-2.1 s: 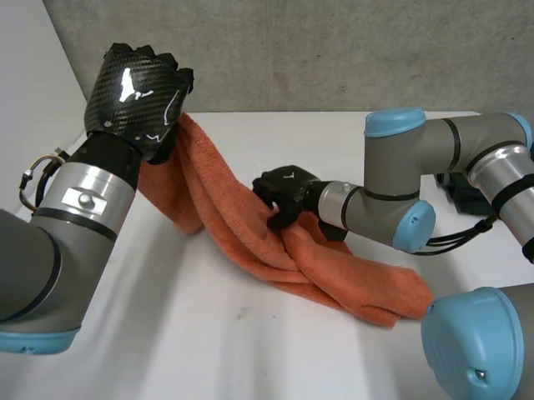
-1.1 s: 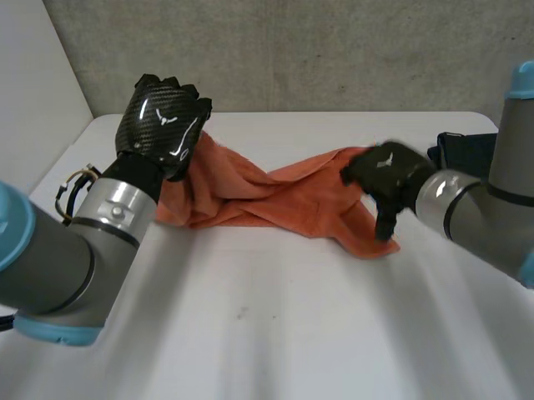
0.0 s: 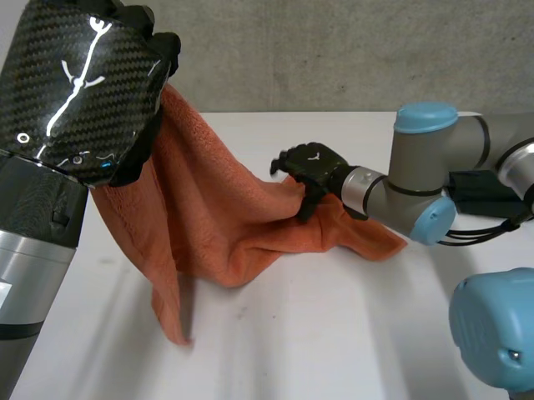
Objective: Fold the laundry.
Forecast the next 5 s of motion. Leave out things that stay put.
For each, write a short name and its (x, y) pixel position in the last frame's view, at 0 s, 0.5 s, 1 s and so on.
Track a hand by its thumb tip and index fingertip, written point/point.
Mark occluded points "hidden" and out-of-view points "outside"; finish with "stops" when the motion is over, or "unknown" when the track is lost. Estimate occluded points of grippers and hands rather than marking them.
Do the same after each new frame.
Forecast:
orange towel: (227, 204) (234, 121) (282, 188) (315, 238) (313, 238) (277, 174) (267, 147) (272, 100) (277, 106) (283, 147) (288, 188)
left robot hand: (153, 112)/(164, 88) (128, 18)/(133, 0) (169, 105)/(177, 92) (171, 173)/(179, 158) (161, 180)/(169, 166) (67, 90)/(70, 71) (79, 49)/(83, 33) (105, 61)/(109, 46) (119, 96)/(123, 80) (135, 125)/(141, 110) (151, 153)/(158, 140)
right robot hand: (301, 218)/(273, 172) (353, 40)/(347, 23) (367, 244)/(345, 227) (411, 249)/(378, 188) (444, 253)/(424, 226) (517, 83)/(510, 67) (496, 23)/(489, 12) (449, 47)/(442, 33) (433, 92)/(426, 75) (432, 125)/(425, 109) (431, 158)/(424, 143)

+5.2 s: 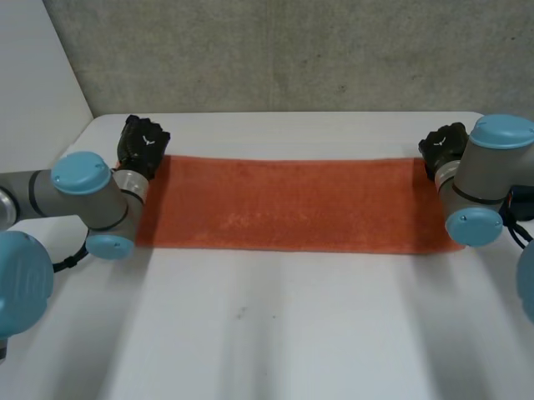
orange towel: (290, 204) (297, 215) (295, 214) (351, 231) (341, 236) (319, 238) (324, 241) (278, 238) stops
left robot hand: (158, 165)/(165, 152) (159, 183)/(169, 114) (161, 199)/(170, 122) (160, 204)/(167, 126) (158, 203)/(164, 124) (174, 207)/(184, 127) (243, 226)/(268, 148) (184, 182)/(194, 96) (249, 271)/(262, 207) (241, 188)/(271, 99) (240, 192)/(275, 101)
right robot hand: (431, 171)/(423, 157) (440, 241)/(421, 187) (446, 246)/(433, 215) outside (272, 204)/(251, 193) (301, 246)/(262, 184) (409, 270)/(399, 248) (255, 263)/(209, 198) (310, 269)/(292, 214) (328, 250)/(303, 177) (308, 270)/(283, 203)

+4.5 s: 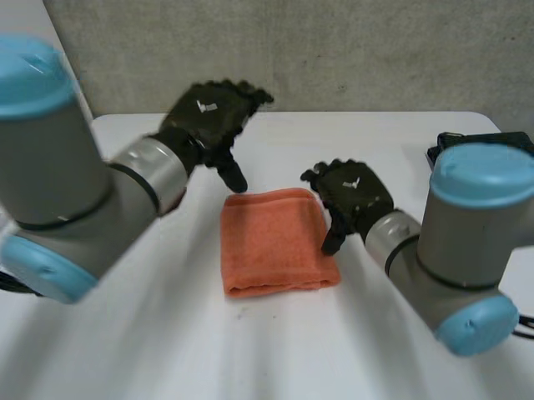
orange towel: (278, 242) (277, 242) (277, 239) (293, 228) (360, 221) (367, 220) (375, 219) (389, 209) (432, 160) (475, 111) (501, 82)
left robot hand: (241, 188)/(271, 99) (240, 192)/(275, 101) (239, 196)/(278, 103) (240, 199)/(278, 106) (241, 204)/(279, 112) (242, 205)/(278, 115) stops
right robot hand: (328, 250)/(303, 177) (308, 270)/(283, 203) (291, 281)/(269, 224) (307, 254)/(291, 223) (378, 240)/(363, 210) (387, 248)/(369, 210) (396, 257)/(374, 210) (412, 251)/(389, 200) (456, 188)/(437, 147) (499, 126)/(486, 95) (526, 88)/(516, 63)

